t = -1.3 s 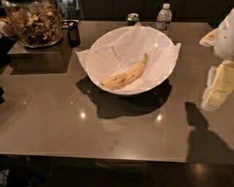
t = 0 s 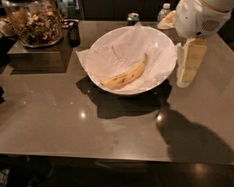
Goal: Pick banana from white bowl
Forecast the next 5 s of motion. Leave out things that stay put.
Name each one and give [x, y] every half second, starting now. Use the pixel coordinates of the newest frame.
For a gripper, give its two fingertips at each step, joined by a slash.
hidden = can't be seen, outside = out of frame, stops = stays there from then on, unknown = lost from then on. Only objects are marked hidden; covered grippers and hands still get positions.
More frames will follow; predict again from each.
robot gripper: [158, 27]/[182, 85] [147, 24]/[174, 80] [136, 21]/[165, 74] [130, 23]/[155, 66] [133, 31]/[146, 56] [129, 41]/[141, 60] [126, 51]/[136, 68] [123, 58]/[133, 73] [122, 63]/[131, 77] [122, 67]/[130, 80] [125, 67]/[132, 80]

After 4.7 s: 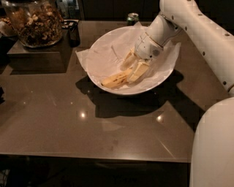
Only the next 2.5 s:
yellow spotted banana: [127, 75] [127, 74] [127, 72] [127, 67] [130, 61] [133, 58]
robot gripper: [122, 68]/[129, 81] [127, 66]/[133, 79] [131, 64]/[136, 77] [134, 59]/[138, 72] [138, 52]/[142, 67] [141, 49]/[146, 65]

